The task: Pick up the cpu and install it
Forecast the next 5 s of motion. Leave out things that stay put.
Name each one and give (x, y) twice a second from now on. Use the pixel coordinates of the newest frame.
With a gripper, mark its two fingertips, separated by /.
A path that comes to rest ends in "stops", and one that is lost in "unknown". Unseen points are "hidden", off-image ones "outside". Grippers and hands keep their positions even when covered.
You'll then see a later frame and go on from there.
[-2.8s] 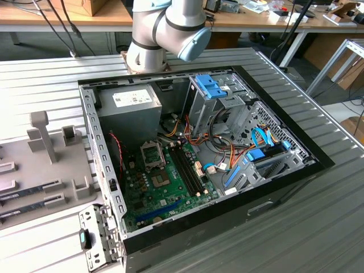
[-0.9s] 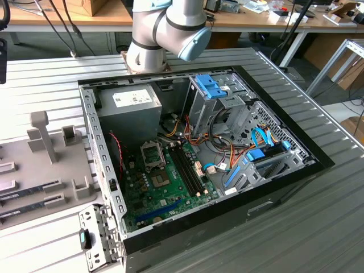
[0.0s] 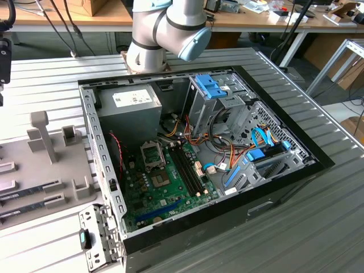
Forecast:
gripper: outside outside (2, 102)/outside (4, 102)/outside (6, 102)/outside (8, 102)/outside (10, 102)/outside (13, 101)/outside (15, 101)/outside (17, 101)/outside (19, 101)/outside

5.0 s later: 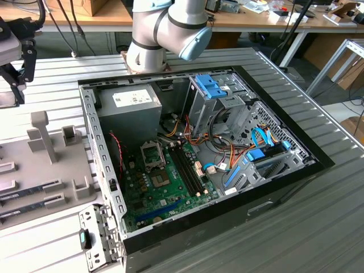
silver square CPU chip: (5, 100) (7, 100) (11, 99) (15, 99) (17, 99) (19, 98) (21, 98) (23, 98) (25, 98) (27, 98) (30, 98)
gripper: (19, 101)/outside (22, 101)/outside (24, 100)/outside (30, 100)/(3, 103) (31, 100)/(4, 103) (33, 100)/(6, 103) (34, 99)/(7, 103) (36, 99)/(10, 103) (39, 99)/(12, 102) (41, 99)/(14, 102) (43, 98)/(17, 102)

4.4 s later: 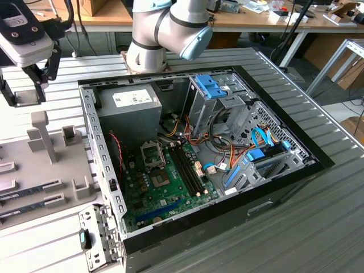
silver square CPU chip: (27, 98) (29, 98) (32, 97) (34, 97) (37, 97) (39, 97) (42, 97) (43, 97) (44, 96) (45, 96) (47, 96)
gripper: (40, 99)/(14, 102) (43, 98)/(17, 102) (46, 98)/(20, 102) (48, 98)/(22, 101) (50, 98)/(24, 101) (52, 98)/(27, 101) (54, 97)/(29, 101) (56, 97)/(30, 100) (57, 97)/(32, 100) stops

